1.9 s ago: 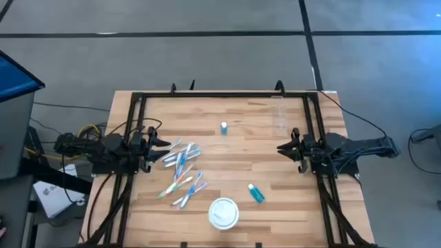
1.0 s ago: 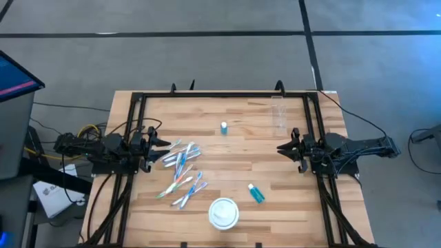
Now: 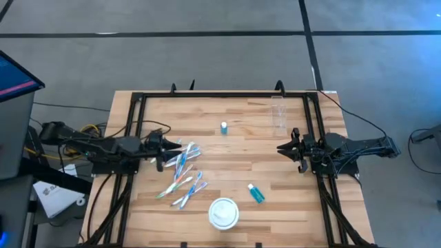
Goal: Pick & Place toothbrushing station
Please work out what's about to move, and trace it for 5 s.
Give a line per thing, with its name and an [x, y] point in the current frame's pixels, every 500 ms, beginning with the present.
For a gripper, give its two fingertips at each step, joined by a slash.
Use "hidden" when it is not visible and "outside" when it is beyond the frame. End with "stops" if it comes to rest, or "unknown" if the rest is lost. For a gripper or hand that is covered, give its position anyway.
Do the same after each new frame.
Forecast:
blue and white toothbrush: [183, 160] [183, 160] [183, 160] [183, 160] [183, 160] [183, 160] [183, 160] [183, 160] [185, 160] [191, 157] [198, 149]
robot's left gripper: [183, 146]/[183, 151] [188, 143]/[191, 147] [184, 142]/[187, 146] [184, 146]/[188, 149] [186, 149]/[190, 152] [184, 154]/[187, 158] [182, 161]/[185, 165] [182, 162]/[184, 165] [183, 164]/[183, 164] [188, 159]/[188, 159] [199, 151]/[199, 151]

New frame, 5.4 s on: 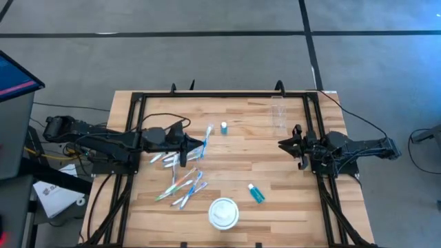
blue and white toothbrush: [205, 141] [212, 135] [224, 136] [229, 138] [229, 138] [229, 138] [228, 138] [228, 138] [229, 138] [229, 138] [238, 132]
robot's left gripper: [204, 142]/[204, 142] [210, 137]/[210, 137] [222, 137]/[222, 137] [226, 139]/[226, 139] stops
robot's right gripper: [279, 145]/[278, 143] [278, 141]/[277, 138] [265, 141]/[265, 138] [252, 136]/[252, 133] [237, 137]/[237, 134] [233, 141]/[233, 134] [227, 141]/[227, 131] [223, 139]/[223, 132] [224, 137]/[224, 136] [224, 138]/[224, 137] [233, 131]/[233, 130]

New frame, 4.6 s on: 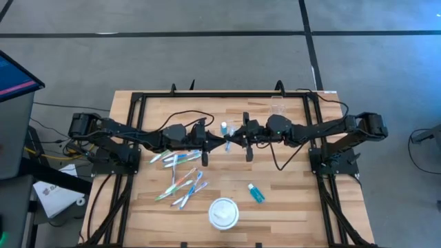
blue and white toothbrush: [229, 138] [240, 130] [252, 119] [263, 105] [272, 95] [276, 91] [280, 87] [279, 88] [280, 90] [281, 92] [283, 94]
robot's right gripper: [225, 137]/[225, 136] [235, 128]/[235, 128] [246, 115]/[246, 115] [259, 100]/[259, 99] [269, 87]/[269, 87] [277, 81]/[277, 81] [276, 80]/[276, 80] [276, 81]/[276, 81] [279, 84]/[280, 84] [280, 88]/[280, 88] [280, 89]/[280, 89]

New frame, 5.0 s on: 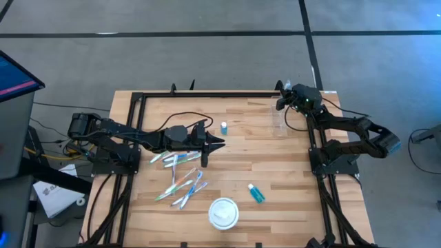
blue and white toothbrush: [283, 94] [280, 95] [277, 95] [276, 96] stops
robot's left gripper: [225, 142]/[225, 144] [225, 142]/[225, 144] [225, 142]/[225, 144] [225, 142]/[225, 144] [225, 142]/[225, 144] [224, 142]/[225, 145] [220, 146]/[220, 149] [199, 145]/[200, 147] [186, 144]/[187, 146] [176, 142]/[178, 144] [172, 144]/[175, 146]
robot's right gripper: [280, 89]/[280, 89] [279, 91]/[280, 90] [277, 92]/[280, 91] [276, 93]/[280, 90] [271, 97]/[275, 94] [263, 106]/[265, 103] [255, 119]/[256, 115] [251, 127]/[252, 122] [248, 134]/[248, 129] stops

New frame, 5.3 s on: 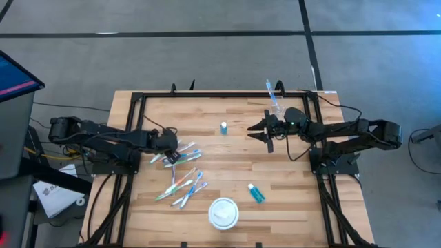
green and white toothbrush: [166, 151] [166, 152] [167, 152] [171, 150] [179, 146] [189, 145] [199, 143] [210, 142] [224, 141] [234, 141] [237, 141]
robot's left gripper: [171, 145]/[174, 148] [172, 145]/[174, 147] [173, 146]/[173, 146] [176, 145]/[176, 145] [187, 140]/[187, 140] [195, 135]/[195, 135] [204, 135]/[204, 135] [216, 136]/[216, 136] [231, 135]/[231, 135] [240, 136]/[240, 136] [242, 136]/[242, 136]

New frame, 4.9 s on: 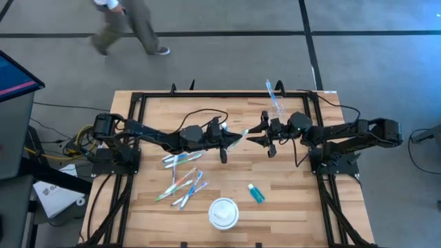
robot's right gripper: [246, 138]/[245, 133] [246, 139]/[244, 134] [245, 138]/[244, 132] [245, 138]/[244, 132] [245, 139]/[244, 133] [245, 138]/[244, 134] [245, 138]/[244, 134] [238, 141]/[237, 138] stops

